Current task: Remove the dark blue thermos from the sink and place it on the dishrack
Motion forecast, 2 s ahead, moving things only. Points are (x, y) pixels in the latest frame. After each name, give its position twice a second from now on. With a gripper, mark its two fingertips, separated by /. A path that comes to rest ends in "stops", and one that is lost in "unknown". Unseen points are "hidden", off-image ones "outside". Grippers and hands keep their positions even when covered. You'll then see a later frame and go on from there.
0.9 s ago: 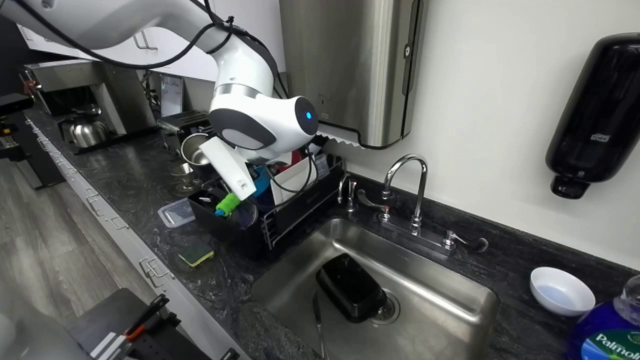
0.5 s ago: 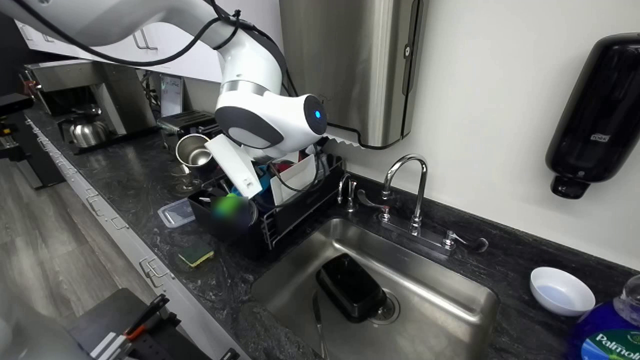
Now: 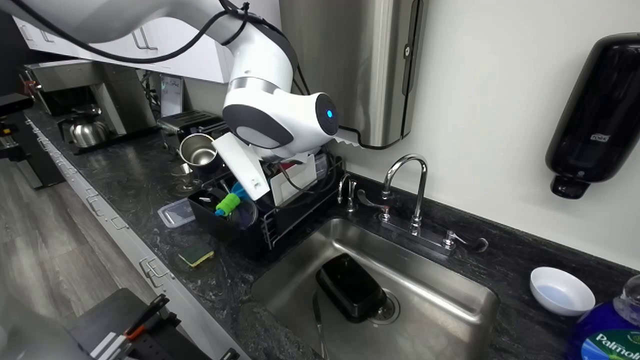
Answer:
gripper: (244, 176)/(224, 149) (253, 179)/(232, 150) (262, 181)/(239, 153) (272, 185)/(246, 158) (291, 194)/(263, 169)

